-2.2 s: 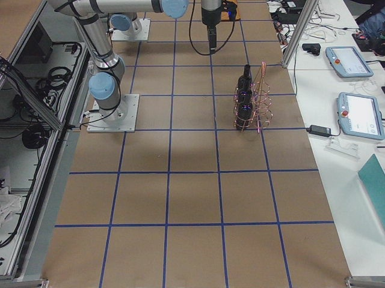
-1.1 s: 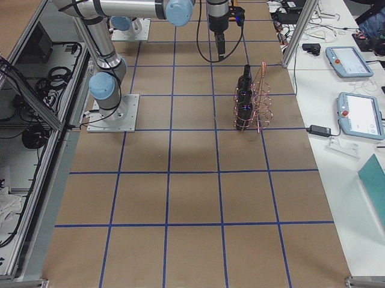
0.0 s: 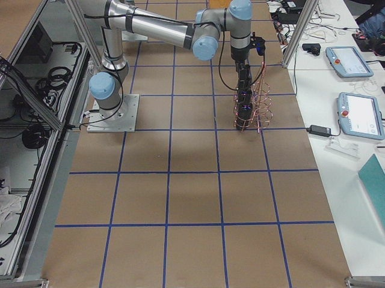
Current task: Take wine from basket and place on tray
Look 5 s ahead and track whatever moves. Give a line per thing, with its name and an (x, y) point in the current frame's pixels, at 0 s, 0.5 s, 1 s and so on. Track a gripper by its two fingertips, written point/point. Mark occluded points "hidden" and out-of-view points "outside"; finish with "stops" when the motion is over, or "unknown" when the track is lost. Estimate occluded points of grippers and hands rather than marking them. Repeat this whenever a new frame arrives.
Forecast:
dark wine bottle: (244, 100) (244, 100) (244, 100) (244, 100) (245, 95) (245, 90) (233, 79) (224, 67) (218, 56) (212, 48) (208, 48)
robot's right gripper: (238, 71)/(241, 83) (243, 75)/(246, 86) (245, 78)/(247, 87) (245, 79)/(247, 87) (247, 81)/(248, 86) (246, 73)/(248, 77) (238, 59)/(240, 64) (222, 44)/(223, 48) (217, 32)/(218, 37) (215, 23)/(215, 27) (209, 22)/(210, 26)

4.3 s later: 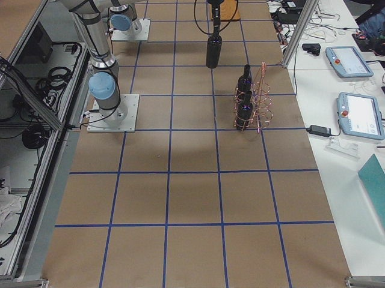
dark wine bottle: (214, 49) (209, 48) (205, 47) (201, 46) (201, 47) stops
robot's right gripper: (215, 25)/(216, 30) (211, 21)/(211, 25) (206, 27)/(206, 30) (202, 28)/(202, 32) (202, 30)/(202, 34) (202, 29)/(202, 32) (201, 29)/(201, 33) (201, 29)/(201, 32) (201, 28)/(201, 32) (201, 18)/(201, 28) (208, 20)/(209, 31)

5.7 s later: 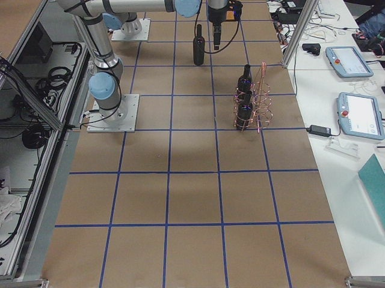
dark wine bottle: (199, 48) (199, 48) (199, 48) (199, 47) (201, 43) (204, 39) hidden hidden hidden hidden hidden
robot's left gripper: (196, 4)/(198, 12) (196, 19)/(199, 28) (197, 28)/(200, 37) (197, 32)/(198, 37) (198, 31)/(199, 34) (200, 27)/(200, 30) (207, 4)/(208, 7) outside outside outside outside

